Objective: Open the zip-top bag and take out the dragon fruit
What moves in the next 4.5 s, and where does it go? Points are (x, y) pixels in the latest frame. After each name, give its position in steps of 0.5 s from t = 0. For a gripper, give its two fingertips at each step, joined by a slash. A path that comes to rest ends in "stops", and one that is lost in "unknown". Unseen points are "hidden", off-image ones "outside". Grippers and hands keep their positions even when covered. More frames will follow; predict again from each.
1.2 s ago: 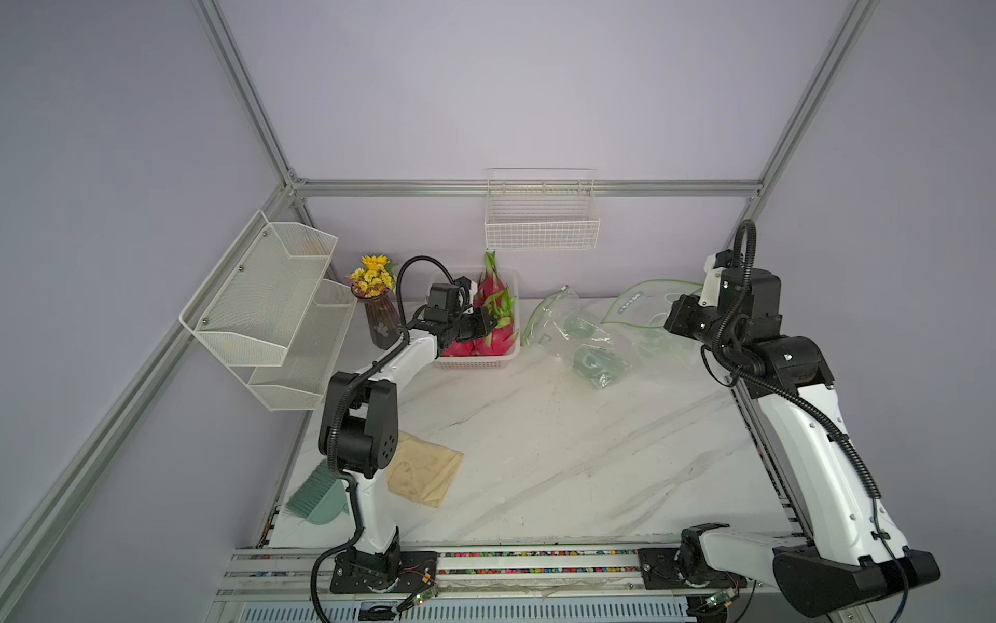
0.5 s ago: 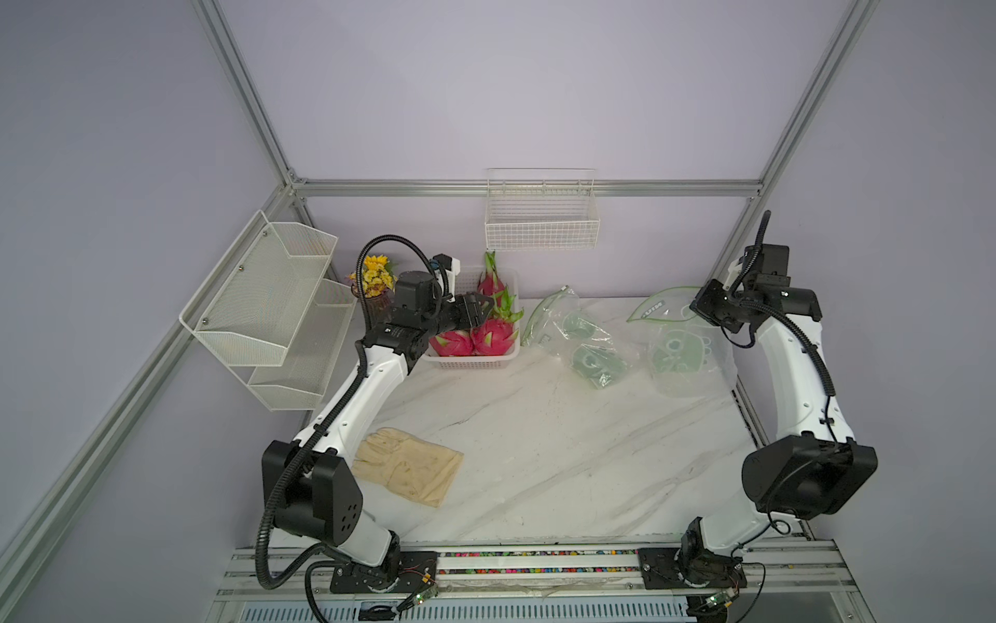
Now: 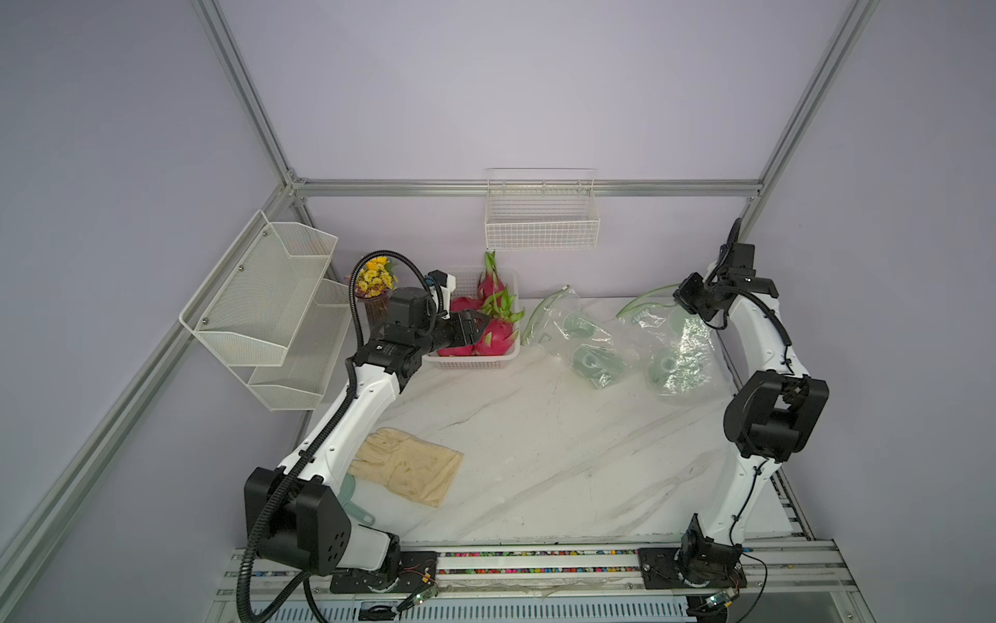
robot's left gripper: (471, 322)/(489, 319) (470, 323)/(489, 320) (471, 325)/(490, 323) (470, 325)/(489, 324) (452, 328)/(477, 327) (391, 365)/(432, 359) (360, 401)/(400, 390) (367, 387)/(407, 379) (375, 394)/(414, 389) (378, 380)/(416, 376)
robot's right gripper: (677, 297)/(677, 298) (673, 279)/(673, 279) (665, 268)/(674, 277) (674, 264)/(686, 277) (674, 310)/(689, 323) (670, 359)/(702, 376) (668, 373)/(702, 386) (650, 377)/(684, 385) (637, 377)/(669, 381) (621, 377)/(653, 377)

